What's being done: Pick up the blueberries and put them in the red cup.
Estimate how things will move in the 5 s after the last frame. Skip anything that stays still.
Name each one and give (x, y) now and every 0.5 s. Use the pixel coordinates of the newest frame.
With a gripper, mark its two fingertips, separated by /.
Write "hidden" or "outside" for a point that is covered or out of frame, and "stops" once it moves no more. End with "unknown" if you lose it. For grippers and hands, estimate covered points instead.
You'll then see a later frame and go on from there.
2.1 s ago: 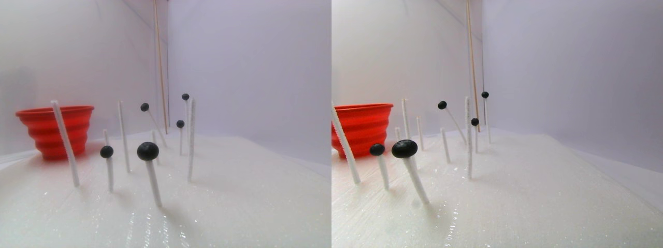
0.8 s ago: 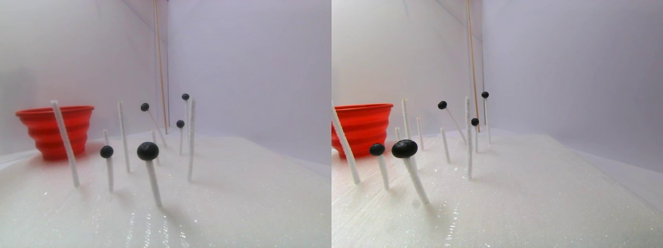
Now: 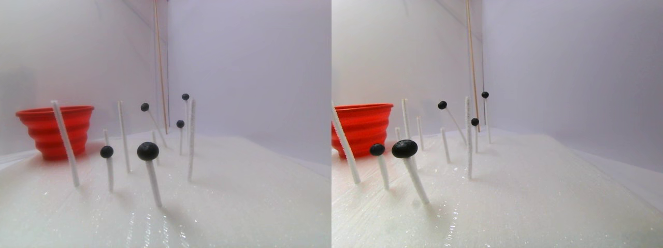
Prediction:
black gripper with pink fingertips: outside outside outside outside (140, 19)/(172, 16) (136, 51)/(171, 49) (133, 76)/(171, 75) (131, 101)/(169, 101) (127, 116)/(167, 116) (123, 131)/(165, 131) (122, 147)/(165, 146)

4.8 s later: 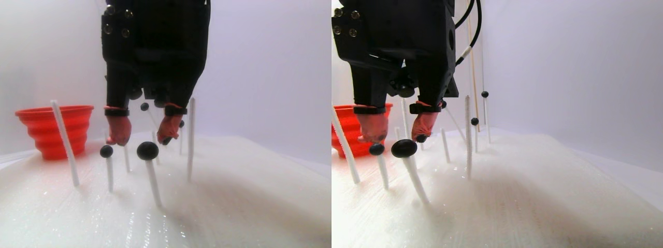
blueberry: (148, 151) (148, 151) (146, 151) (148, 149) (150, 149) (151, 142) (145, 130) (135, 118) (122, 102) (108, 86) (93, 85)
black gripper with pink fingertips: (121, 144)/(164, 143) (123, 153)/(167, 152) (121, 160)/(166, 159) (127, 160)/(166, 159) (132, 160)/(166, 159) (135, 152)/(166, 151) (129, 140)/(160, 139) (119, 128)/(149, 127) (107, 111)/(136, 110) (94, 93)/(118, 92) (81, 92)/(103, 91)

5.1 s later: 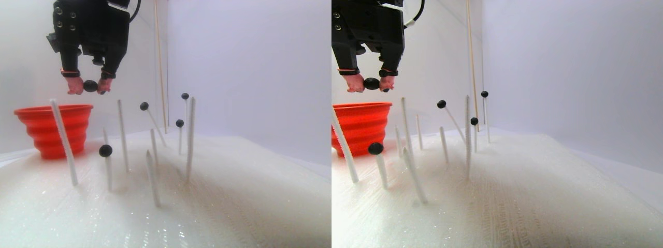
blueberry: (90, 86) (78, 86) (72, 89) (67, 91) (65, 91) hidden hidden hidden hidden hidden hidden
black gripper with pink fingertips: (79, 92)/(101, 92) (66, 91)/(88, 91) (61, 93)/(82, 93) (56, 95)/(76, 95) (54, 95)/(74, 94) (50, 95)/(74, 93) (50, 95)/(77, 93) (64, 88)/(88, 87) (81, 85)/(103, 84) (96, 84)/(117, 81) (111, 87)/(131, 83)

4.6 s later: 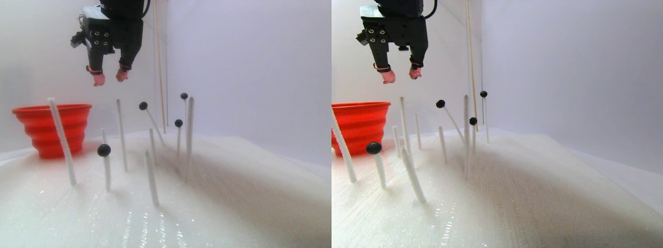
black gripper with pink fingertips: (99, 84)/(120, 81) (114, 88)/(134, 83) (129, 92)/(147, 86) (134, 103)/(154, 95) (139, 107)/(155, 98) (137, 110)/(153, 100) (135, 113)/(151, 103) (137, 112)/(151, 104) (138, 112)/(151, 104) (139, 111)/(150, 104) (134, 109)/(146, 102)

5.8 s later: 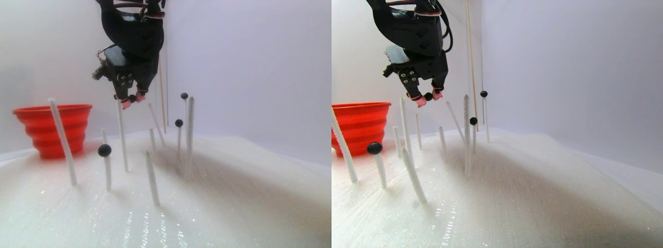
blueberry: (133, 98) (114, 88) (96, 88) (78, 90) (69, 93) (65, 94) hidden hidden hidden hidden hidden
black gripper with pink fingertips: (126, 106)/(139, 99) (107, 95)/(122, 90) (88, 95)/(104, 90) (69, 97)/(87, 93) (59, 97)/(79, 95) (56, 96)/(78, 95) (59, 94)/(84, 92) (67, 88)/(91, 87) (76, 81)/(98, 80) (83, 77)/(105, 76) (88, 73)/(111, 71)

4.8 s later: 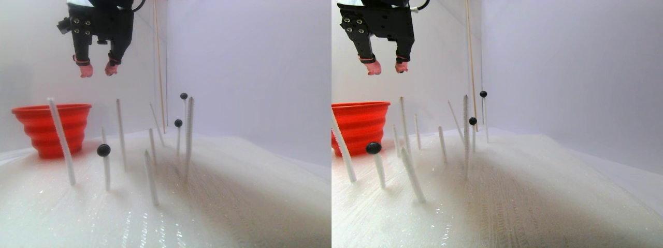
black gripper with pink fingertips: (87, 75)/(110, 73) (90, 70)/(114, 68) (88, 70)/(114, 69) (86, 70)/(115, 69) (86, 82)/(118, 81) (86, 99)/(120, 97) (86, 114)/(119, 110) (88, 132)/(121, 126) (92, 145)/(124, 138) (91, 153)/(123, 145) (88, 159)/(120, 152)

